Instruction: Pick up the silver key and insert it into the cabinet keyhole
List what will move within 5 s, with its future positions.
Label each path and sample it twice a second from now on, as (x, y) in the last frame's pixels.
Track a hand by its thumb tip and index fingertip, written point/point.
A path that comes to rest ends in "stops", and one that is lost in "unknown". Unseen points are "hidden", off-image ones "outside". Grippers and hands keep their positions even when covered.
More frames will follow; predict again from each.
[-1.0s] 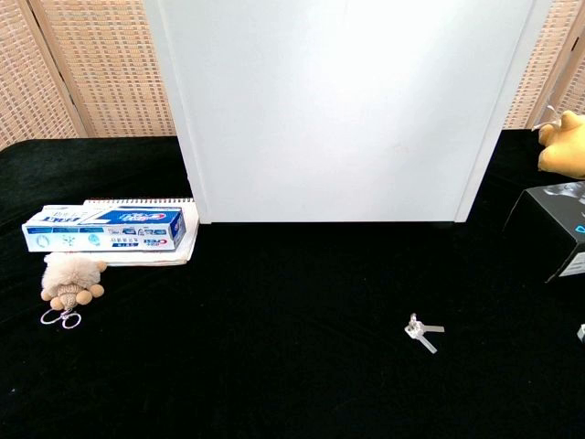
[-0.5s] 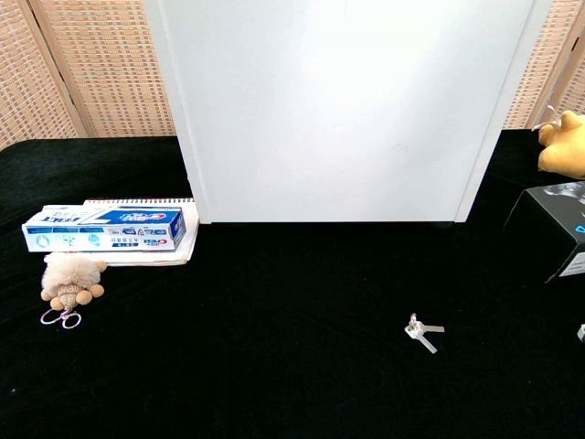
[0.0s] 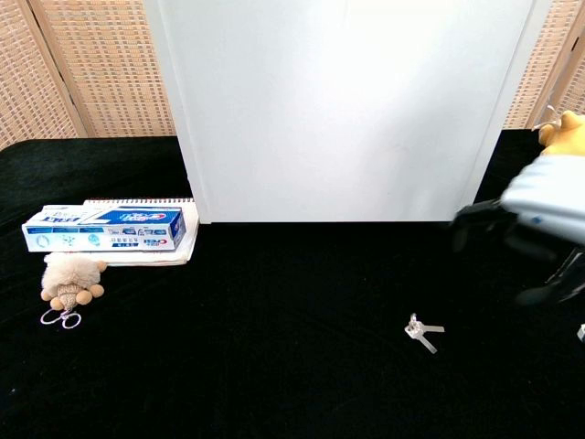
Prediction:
silver keys on ring: (421, 332) (421, 332) (421, 332) (421, 332) (421, 332) (418, 333) (409, 325) (393, 280) (385, 162) (374, 31) (356, 4)
right robot hand: (519, 299)/(459, 247) (432, 319)/(399, 298) (422, 327)/(402, 317) (421, 330)/(407, 323) (420, 329)/(410, 323) (417, 328)/(410, 324) (414, 316)/(407, 313) (405, 275)/(398, 271) (402, 151)/(396, 145) (395, 17)/(389, 11) outside

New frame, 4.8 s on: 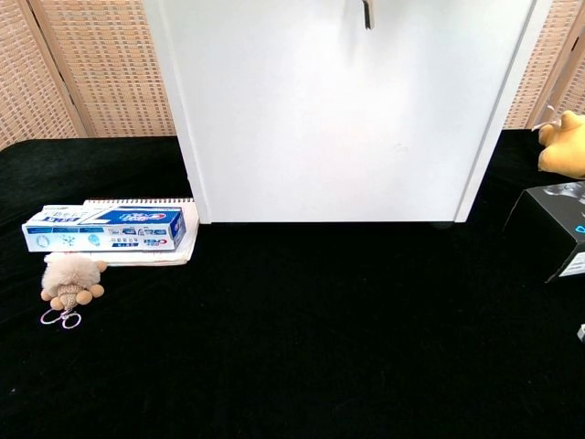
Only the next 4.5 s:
silver keys on ring: (368, 5) (338, 3) (331, 8) (343, 5) (351, 5) (359, 6) (356, 14) (342, 18) (351, 19) (349, 19)

